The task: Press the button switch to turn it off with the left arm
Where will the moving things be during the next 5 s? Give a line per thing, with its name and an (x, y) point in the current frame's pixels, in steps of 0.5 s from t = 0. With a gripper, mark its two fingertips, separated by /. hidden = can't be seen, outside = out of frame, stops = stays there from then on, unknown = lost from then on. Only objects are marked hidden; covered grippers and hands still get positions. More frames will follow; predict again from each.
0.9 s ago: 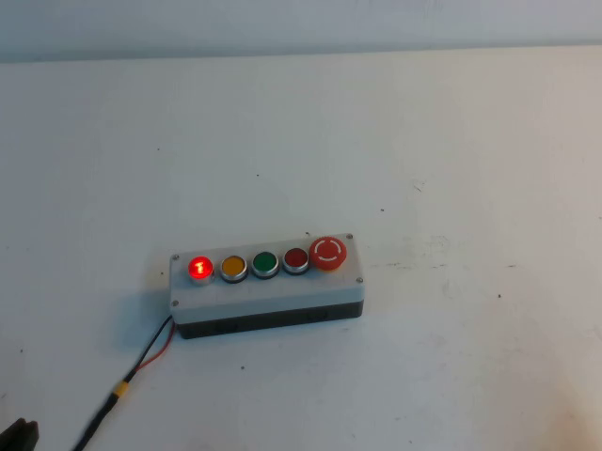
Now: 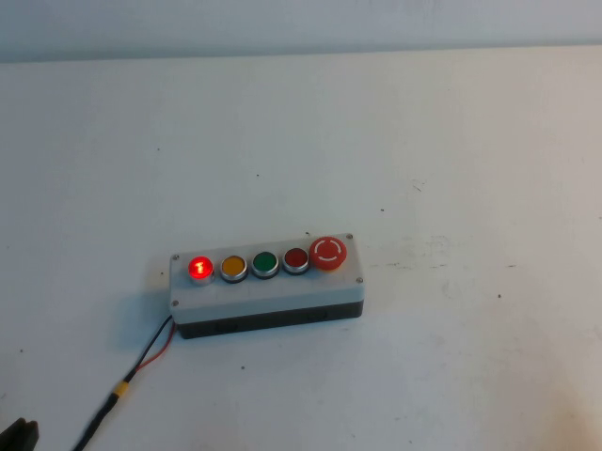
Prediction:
robot's left gripper: (27, 438)/(27, 438) (13, 393)/(13, 393) (6, 368)/(6, 368) (86, 307)/(86, 307) (191, 245)/(191, 245) (200, 262)/(200, 262) (200, 264)/(200, 264) (197, 240)/(197, 240) (106, 220)/(106, 220) (45, 301)/(45, 301) outside

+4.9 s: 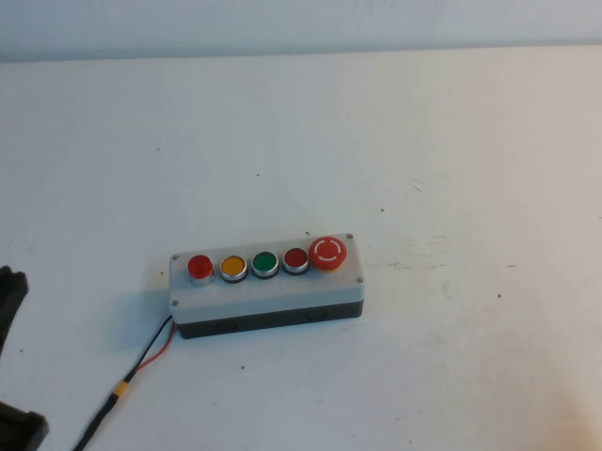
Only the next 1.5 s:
robot's left gripper: (21, 286)/(21, 286) outside (22, 436)/(22, 436) (22, 436)/(22, 436)

